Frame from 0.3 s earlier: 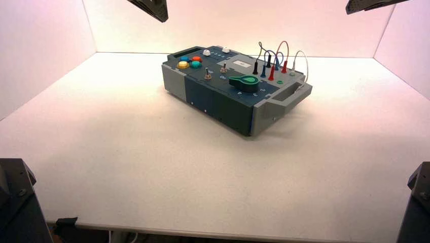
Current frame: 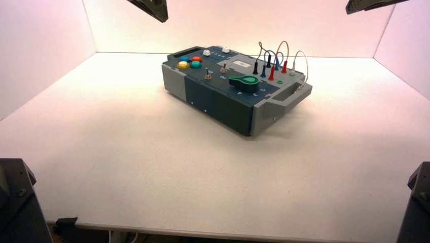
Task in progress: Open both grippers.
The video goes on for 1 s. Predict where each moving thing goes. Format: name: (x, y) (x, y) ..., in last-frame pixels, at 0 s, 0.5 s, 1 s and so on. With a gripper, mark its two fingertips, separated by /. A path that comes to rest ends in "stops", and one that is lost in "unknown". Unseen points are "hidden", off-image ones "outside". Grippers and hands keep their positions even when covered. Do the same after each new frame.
robot's left gripper: (159, 15)/(159, 15) (145, 16)/(171, 20) (133, 20)/(170, 26)
robot's right gripper: (344, 5)/(381, 2) (335, 6)/(388, 0) (332, 16)/(384, 8)

